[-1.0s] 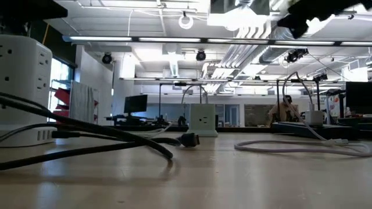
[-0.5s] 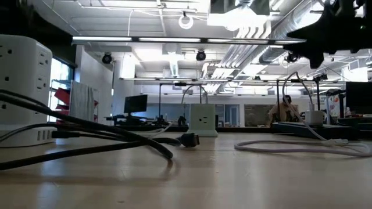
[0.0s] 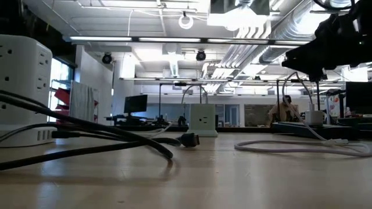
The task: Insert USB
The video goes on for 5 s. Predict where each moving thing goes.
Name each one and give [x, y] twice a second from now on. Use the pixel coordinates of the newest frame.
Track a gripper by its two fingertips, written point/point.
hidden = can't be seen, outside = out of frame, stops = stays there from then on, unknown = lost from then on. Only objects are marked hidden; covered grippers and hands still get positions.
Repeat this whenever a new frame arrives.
robot's left gripper: [75, 48]/[75, 48] [112, 9]/[112, 9] [102, 42]/[102, 42] [98, 49]/[98, 49] [97, 60]/[97, 60] [97, 64]/[97, 64] [101, 63]/[101, 63] [100, 56]/[100, 56] [100, 54]/[100, 54] [93, 49]/[93, 49] [96, 52]/[96, 52]
robot's right gripper: [285, 57]/[282, 65] [286, 56]/[282, 65] [290, 54]/[284, 62] [287, 72]/[284, 78] [286, 72]/[285, 80] [301, 45]/[293, 57] [303, 39]/[293, 52] [301, 41]/[292, 53] stops

